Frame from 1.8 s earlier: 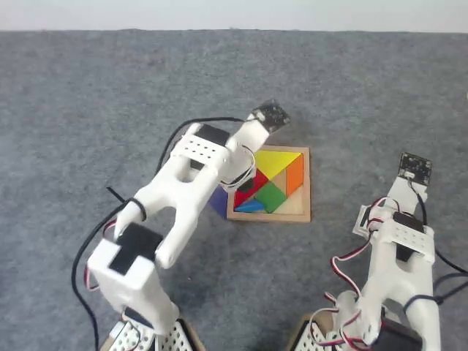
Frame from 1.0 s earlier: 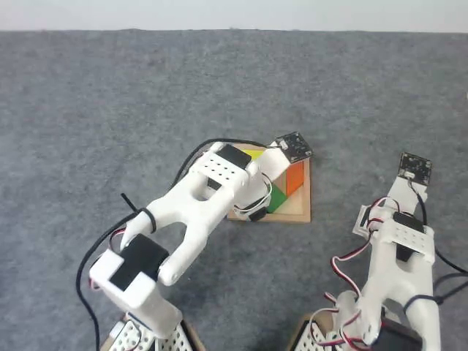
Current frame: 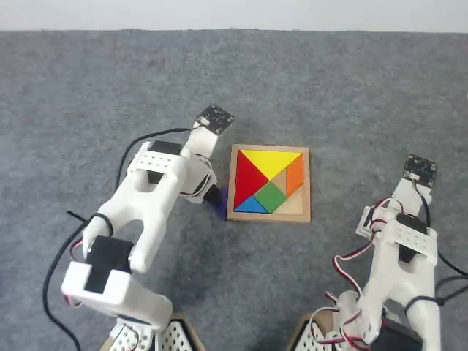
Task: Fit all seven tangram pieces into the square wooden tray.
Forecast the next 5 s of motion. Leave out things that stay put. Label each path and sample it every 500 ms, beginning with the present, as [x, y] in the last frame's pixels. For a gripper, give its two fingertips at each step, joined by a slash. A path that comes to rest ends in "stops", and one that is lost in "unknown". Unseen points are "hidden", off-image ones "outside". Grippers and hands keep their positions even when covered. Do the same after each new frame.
purple triangle piece: [219, 199] [206, 208] [193, 216] [193, 216] [194, 216] [200, 211] [206, 197] [203, 187] stops
left gripper: [211, 202]/[219, 205] [203, 205]/[211, 208] [195, 208]/[203, 212] [186, 211]/[206, 218] [181, 213]/[210, 222] [188, 209]/[214, 220] [195, 198]/[216, 209] [191, 177]/[217, 184] [192, 181]/[220, 189] stops

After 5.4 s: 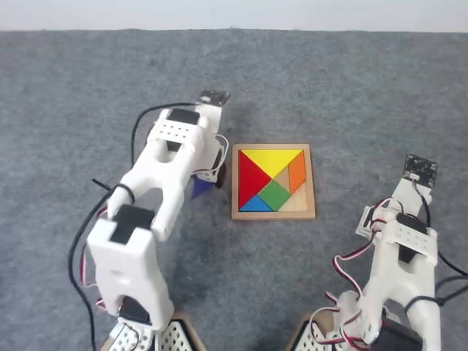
purple triangle piece: [203, 181] [252, 192] [280, 200] [291, 205] [292, 204] [294, 202] stops
left gripper: [194, 178]/[219, 187] [246, 188]/[268, 201] [275, 196]/[297, 211] [287, 202]/[309, 219] [285, 199]/[306, 216] [285, 191]/[305, 207] [285, 181]/[306, 195] [222, 156]/[253, 165] [174, 174]/[211, 177] [165, 197]/[200, 198] [165, 201]/[199, 201]
right gripper: [383, 226]/[392, 228] [393, 229]/[401, 232] [410, 234]/[419, 238] [418, 236]/[426, 241] [415, 235]/[423, 239] [414, 234]/[422, 238] [412, 233]/[420, 238] [375, 218]/[384, 221] [351, 225]/[361, 225] [345, 231]/[354, 231] [344, 234]/[353, 234]

